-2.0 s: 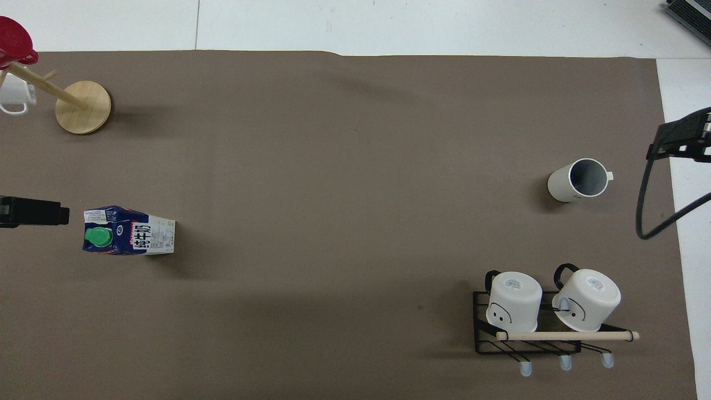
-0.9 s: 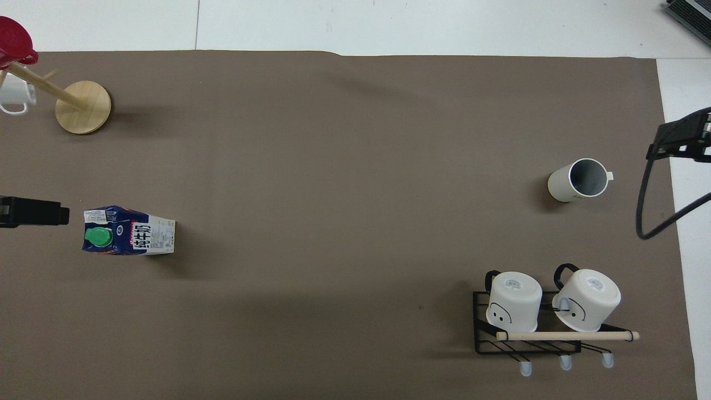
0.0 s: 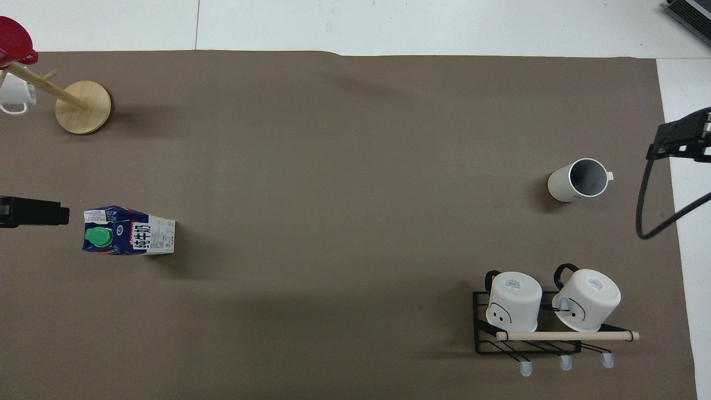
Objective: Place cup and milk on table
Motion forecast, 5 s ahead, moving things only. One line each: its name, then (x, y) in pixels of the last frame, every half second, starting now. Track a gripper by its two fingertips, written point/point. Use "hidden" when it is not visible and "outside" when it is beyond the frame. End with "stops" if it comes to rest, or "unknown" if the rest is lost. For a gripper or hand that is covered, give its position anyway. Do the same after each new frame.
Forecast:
white cup with grey interior: (579, 180) (579, 180) (579, 180) (579, 180) (579, 180) (579, 180) (579, 180) (579, 180) (579, 180) (577, 174) (544, 164)
robot's left gripper: (59, 215)/outside (59, 215)/outside (59, 215)/outside (59, 215)/outside (59, 215)/outside (59, 215)/outside (59, 215)/outside (74, 221)/(7, 219) (75, 234)/(8, 231) (114, 238)/(58, 235) (106, 234)/(54, 226)
robot's right gripper: outside/(655, 152) outside/(655, 152) outside/(656, 149) outside/(649, 147) (653, 172)/(602, 156) (624, 178)/(581, 166) (621, 179)/(579, 169) (601, 177)/(560, 169) (574, 180)/(554, 176) (565, 170)/(563, 170) (534, 155)/(532, 155)

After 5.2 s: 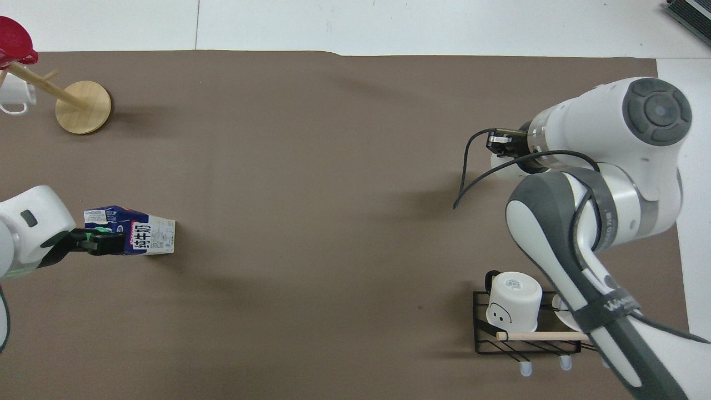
white cup with grey interior: (519, 160) hidden hidden hidden hidden hidden (329, 206) stops
blue milk carton with green cap: (129, 231) (129, 231) (129, 231) (129, 231) (127, 230) (120, 227) (152, 228) (213, 225) (252, 219) stops
robot's left gripper: (118, 236)/(68, 228) (119, 236)/(81, 229) (117, 235)/(89, 230) (115, 234)/(91, 230) (112, 234)/(90, 231) (102, 229)/(80, 228) (132, 227)/(109, 228) (209, 227)/(186, 230) (250, 216)/(227, 218) stops
robot's right gripper: (502, 154)/(500, 154) (429, 165)/(426, 165) (352, 193)/(350, 192) (333, 204)/(331, 203) (324, 201)/(323, 200) (335, 206)/(315, 189) (357, 185)/(323, 154) (449, 160)/(410, 127) (569, 151)/(521, 124) (658, 158)/(603, 137) outside/(654, 142)

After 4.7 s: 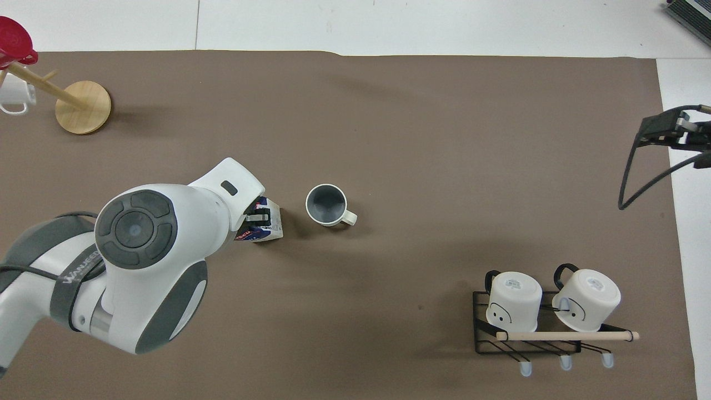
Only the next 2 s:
robot's left gripper: (248, 216)/(226, 217) (252, 215)/(224, 216) (261, 212)/(212, 213) (207, 216)/(148, 213) (105, 227)/(39, 222)
robot's right gripper: (696, 160)/(640, 141) (695, 161)/(636, 144) (693, 159)/(634, 142) (697, 172)/(634, 155) outside/(645, 183)

